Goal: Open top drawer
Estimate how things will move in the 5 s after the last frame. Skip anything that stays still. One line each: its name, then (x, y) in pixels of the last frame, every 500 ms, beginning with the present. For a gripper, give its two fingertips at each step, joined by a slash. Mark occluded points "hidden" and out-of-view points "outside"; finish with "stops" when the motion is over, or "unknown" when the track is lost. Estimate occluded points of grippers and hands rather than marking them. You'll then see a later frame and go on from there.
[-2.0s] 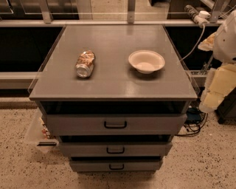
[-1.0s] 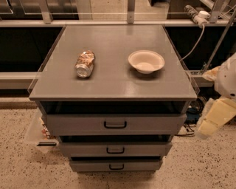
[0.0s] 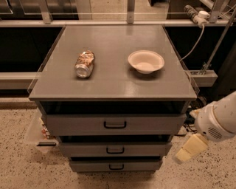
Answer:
gripper with yellow fingers: (176, 161)/(190, 113) (175, 152)/(184, 120) (176, 141)/(180, 128) (174, 142)/(175, 140) (163, 164)/(164, 160) (155, 171)/(156, 168) (146, 179)/(148, 176) (143, 165)/(145, 161) (146, 154)/(148, 151) (147, 140)/(150, 137) (148, 126)/(151, 123)

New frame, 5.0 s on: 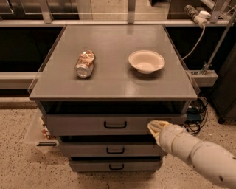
gripper with yellow fingers: (148, 126)/(151, 123) (149, 122)/(151, 118) (149, 120)/(151, 116) (149, 118)/(152, 115) (150, 115)/(153, 112) (152, 109)/(155, 106) (152, 109)/(155, 106) (151, 107)/(154, 104) (151, 106)/(154, 102) (152, 109)/(155, 106) (153, 113)/(156, 110)

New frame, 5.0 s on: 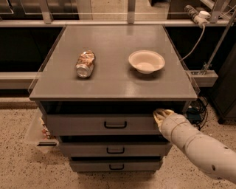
gray drawer with black handle: (115, 119) (115, 119) (115, 119) (115, 119) (115, 119) (115, 120) (115, 120) (115, 121) (115, 122) (115, 124) (115, 128)
gripper with yellow fingers: (153, 113)/(156, 110) (152, 106)/(155, 103) (152, 104)/(155, 102) (151, 105)/(154, 102) (151, 106)/(154, 103) (150, 107)/(153, 104) (150, 107)/(153, 104) (150, 109)/(153, 106) (150, 111)/(153, 107) (151, 114)/(154, 111) (152, 116)/(155, 113)

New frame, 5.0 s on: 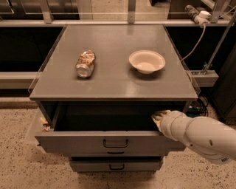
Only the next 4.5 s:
gray drawer with black handle: (115, 128) (115, 128) (115, 130) (115, 132) (115, 134) (115, 136) (115, 140) (115, 142) (115, 143) (115, 144)
gripper with yellow fingers: (152, 116)/(155, 113) (156, 121)/(159, 118) (158, 125)/(161, 121) (158, 127)/(161, 124) (157, 131)/(160, 128) (161, 137)/(164, 134) (164, 141)/(167, 138) (160, 144)/(179, 130) (155, 148)/(191, 122) (152, 150)/(198, 117)

